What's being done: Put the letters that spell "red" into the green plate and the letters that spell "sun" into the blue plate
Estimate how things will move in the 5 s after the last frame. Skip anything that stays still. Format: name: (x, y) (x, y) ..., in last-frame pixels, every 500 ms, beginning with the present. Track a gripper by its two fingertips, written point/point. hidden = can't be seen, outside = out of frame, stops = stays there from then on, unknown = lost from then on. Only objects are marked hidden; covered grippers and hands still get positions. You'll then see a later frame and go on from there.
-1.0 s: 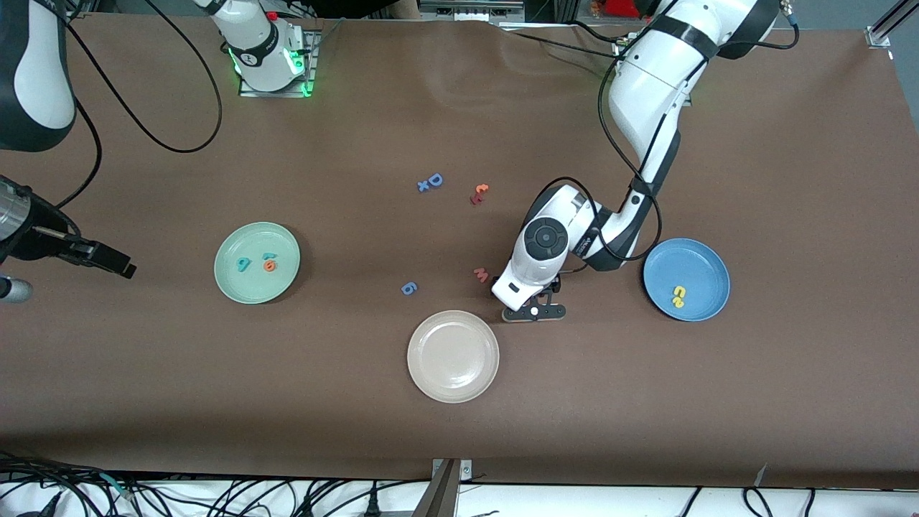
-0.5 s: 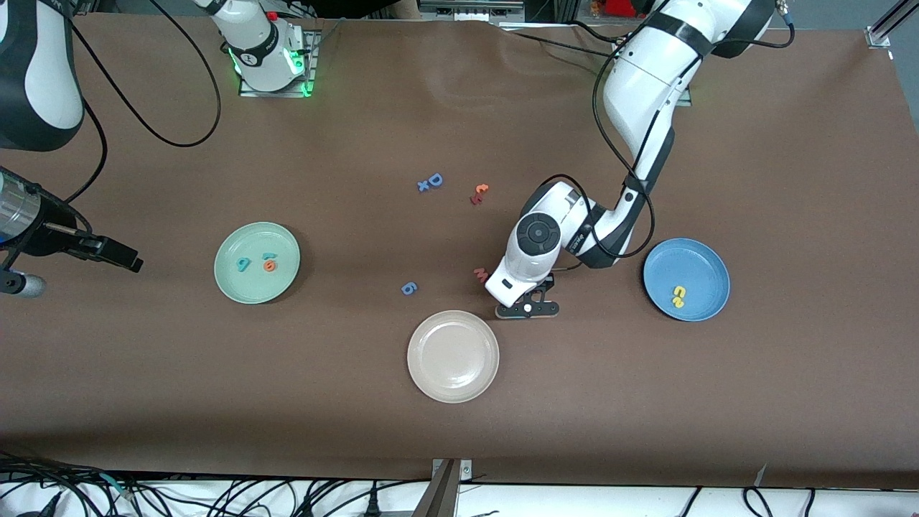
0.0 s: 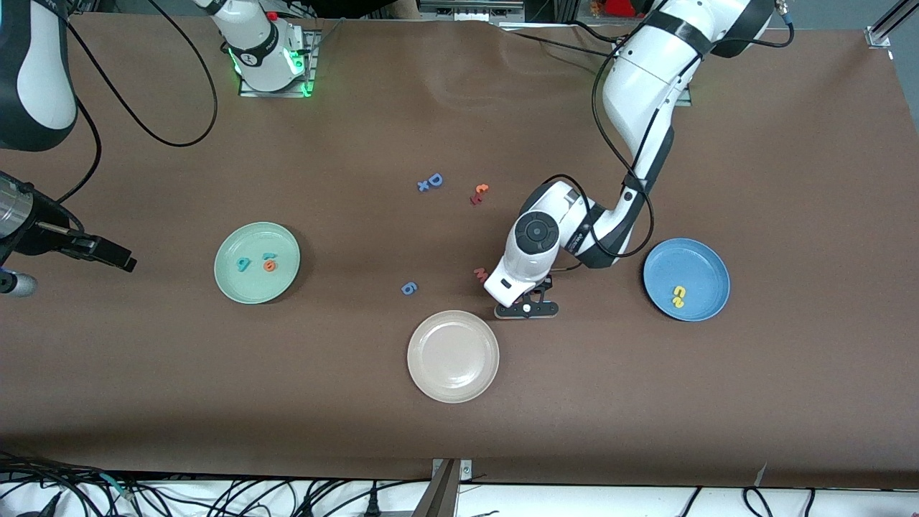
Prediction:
robot's left gripper: (508, 292)/(523, 292) (510, 292)/(522, 292) (526, 302)/(539, 302) (574, 297)/(588, 300) (622, 280)/(636, 283) (659, 277)/(673, 281) (694, 280)/(708, 284) (699, 278)/(717, 285) (686, 274)/(726, 287) stops

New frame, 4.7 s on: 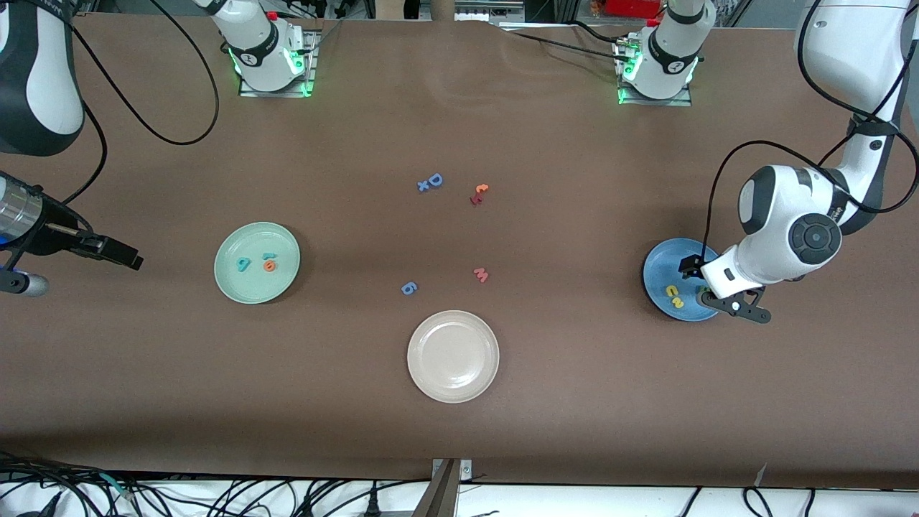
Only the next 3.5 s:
robot's left gripper: (687, 274)/(726, 287) (687, 275)/(727, 287) (688, 279)/(729, 292) (690, 281)/(734, 296) (709, 250)/(762, 264) (749, 226)/(807, 237) (773, 219)/(833, 228) (776, 213)/(837, 222)

